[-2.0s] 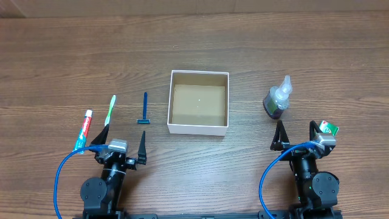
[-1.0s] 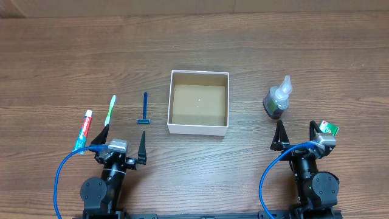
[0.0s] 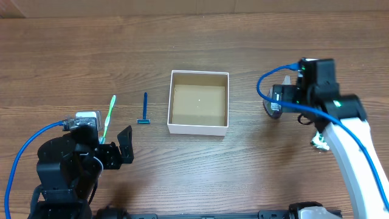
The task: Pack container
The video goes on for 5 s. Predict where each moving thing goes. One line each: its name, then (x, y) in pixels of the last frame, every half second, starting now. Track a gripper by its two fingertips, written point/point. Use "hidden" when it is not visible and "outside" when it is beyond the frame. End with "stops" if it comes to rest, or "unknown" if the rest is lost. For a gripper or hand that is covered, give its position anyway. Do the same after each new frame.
clear pump bottle with dark liquid: (278, 99) (278, 99) (278, 99) (278, 99) (278, 99) (277, 102) (275, 106) hidden (185, 87) stops
robot's right gripper: (276, 97)/(310, 96) (267, 95)/(298, 92) (270, 99)/(293, 97) (275, 99)/(288, 97) (271, 96)/(292, 94) (274, 95)/(287, 94) (244, 76)/(260, 72) (186, 76)/(199, 74) (177, 83)/(200, 79) (307, 69)/(340, 89) (319, 123)/(343, 142)

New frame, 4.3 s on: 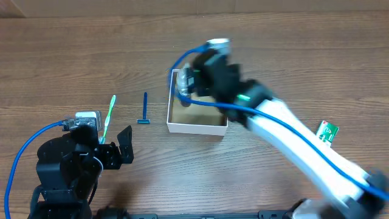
green soap packet: (325, 135) (324, 135) (323, 135) (320, 134) (302, 96) (216, 97) stops
robot's left gripper: (92, 129)/(129, 128) (92, 129)/(129, 128) (92, 128)/(129, 127) (92, 128)/(129, 127) (92, 128)/(129, 127) (92, 128)/(129, 127) (93, 130)/(130, 129) (85, 115)/(123, 109) (119, 102)/(151, 100) (133, 103)/(159, 102) (143, 104)/(145, 104)
robot's right gripper: (193, 74)/(227, 69) (334, 114)/(357, 138) (312, 124)/(336, 142) (314, 128)/(329, 138) (316, 114)/(327, 121) (208, 92)/(219, 89) (218, 80)/(247, 75) (280, 98)/(313, 106) (277, 111)/(311, 117) stops

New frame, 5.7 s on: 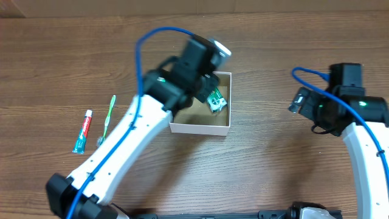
green toothbrush: (107, 121) (107, 121) (107, 121) (107, 121) (109, 121) (113, 122) (132, 91) hidden (201, 109) stops
robot's left gripper: (203, 74)/(203, 74) (204, 105)/(209, 109) (124, 69)/(152, 72) (104, 118)/(124, 113) (105, 124)/(124, 119) (114, 123)/(115, 122) (185, 81)/(186, 82) (197, 95)/(197, 95) (187, 93)/(203, 106) (83, 87)/(111, 84) (78, 131)/(99, 120)

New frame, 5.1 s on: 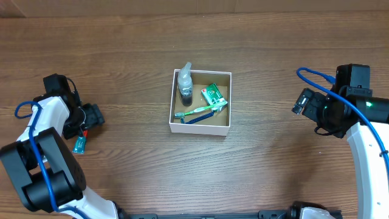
red and teal toothpaste tube: (83, 132) (87, 127) (96, 112) hidden (210, 113) stops
robot's left gripper: (79, 132)/(100, 121) (87, 130)/(95, 127) (96, 120)/(96, 120) (217, 96)/(217, 96) (196, 75)/(207, 83) (78, 69)/(114, 61) (82, 142)/(122, 139) (98, 163)/(132, 161) (98, 164)/(132, 161) (98, 164)/(133, 162) (95, 162)/(130, 158)
robot's right gripper: (297, 108)/(328, 122) (297, 108)/(328, 122) (297, 108)/(328, 122) (297, 107)/(328, 122) (293, 106)/(325, 117) (266, 75)/(300, 75) (288, 134)/(323, 136) (286, 146)/(320, 148) (280, 122)/(315, 119) (270, 126)/(303, 120) (269, 126)/(302, 120)

